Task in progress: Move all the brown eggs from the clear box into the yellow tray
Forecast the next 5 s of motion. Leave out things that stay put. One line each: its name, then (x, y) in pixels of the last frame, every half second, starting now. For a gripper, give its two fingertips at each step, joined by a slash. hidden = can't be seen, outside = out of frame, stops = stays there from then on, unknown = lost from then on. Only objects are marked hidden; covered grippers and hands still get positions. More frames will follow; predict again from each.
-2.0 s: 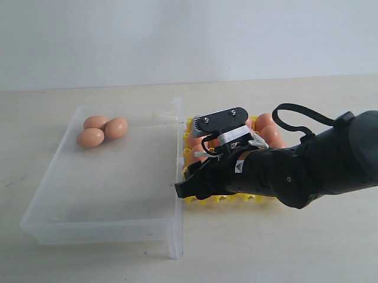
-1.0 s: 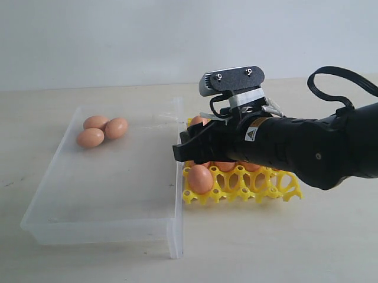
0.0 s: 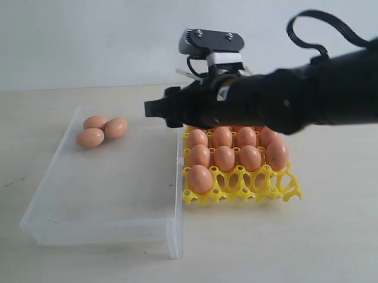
robot's right gripper: (157, 108)/(187, 106) (104, 108)/(123, 108) (84, 111)/(106, 115) (97, 111)/(125, 118) (103, 122)/(130, 129) (107, 122)/(128, 128) (103, 114)/(126, 120) (88, 106)/(115, 105) (135, 99)/(163, 90) (214, 139)/(240, 132) (210, 162)/(236, 154)

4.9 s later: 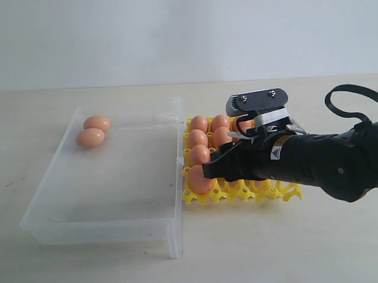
robot's right gripper: (212, 159)/(238, 152) (209, 168)/(235, 159) (210, 168)/(235, 159) (214, 165)/(240, 157) (215, 168)/(241, 160) (215, 168)/(241, 160) (213, 168)/(242, 159) (190, 145)/(213, 137) (109, 103)/(123, 99) (63, 114)/(91, 123) (84, 120)/(109, 132)

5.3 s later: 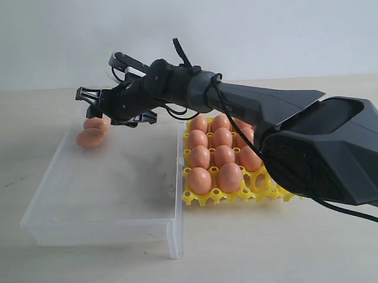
robot's right gripper: (89, 113)/(113, 121) (83, 128)/(109, 130) (112, 172)/(135, 165) (135, 179)/(153, 170) (133, 159)/(151, 151) (94, 137)/(123, 141) (79, 127)/(106, 139) (81, 129)/(106, 144) (88, 127)/(99, 132) (90, 104)/(91, 104) (78, 115)/(106, 119)

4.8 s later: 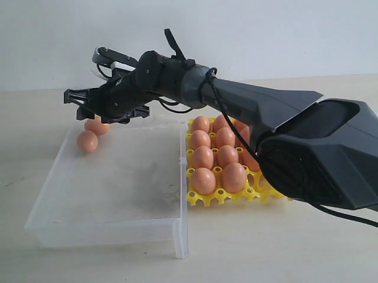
brown egg: (87, 142) (87, 142) (87, 143) (83, 127) (81, 104) (89, 103) (97, 102) (161, 70) (252, 140) (264, 155) (258, 158)
robot's right gripper: (79, 114)/(104, 118) (77, 125)/(105, 130) (78, 137)/(100, 142) (74, 129)/(96, 134) (65, 86)/(90, 90) (73, 106)/(98, 106) (86, 98)/(111, 98) (151, 80)/(180, 74) (239, 149)/(266, 143) (250, 161)/(277, 158) (244, 163)/(270, 160)

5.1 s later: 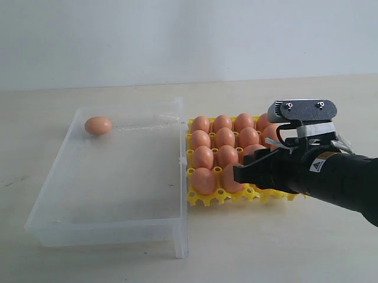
brown egg: (257, 159) (262, 165) (256, 171) hidden hidden hidden hidden (260, 177) stops
robot's right gripper: (244, 163)/(270, 160) (250, 169)/(275, 166) (241, 174)/(266, 170) (243, 173)/(268, 169) (244, 171)/(269, 167) (244, 170)/(269, 166) (242, 170)/(272, 164) (242, 160)/(273, 154) (189, 129)/(211, 125) (128, 92)/(138, 90) (83, 91)/(107, 98)

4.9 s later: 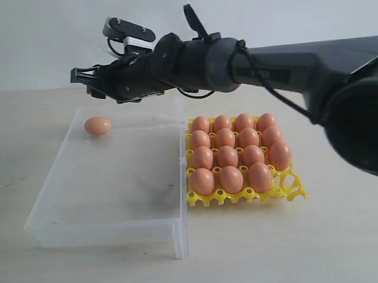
brown egg: (97, 126) (97, 126) (97, 126) (93, 127) (92, 126) (88, 124) (83, 126) hidden hidden (246, 113) (276, 155)
robot's right gripper: (87, 87)/(112, 92) (89, 112)/(110, 127) (91, 111)/(111, 127) (89, 108)/(109, 125) (83, 114)/(104, 130) (86, 116)/(102, 128) (72, 114)/(93, 124) (87, 106)/(111, 109) (150, 87)/(176, 80) (249, 140)/(275, 134) (266, 157)/(294, 155)

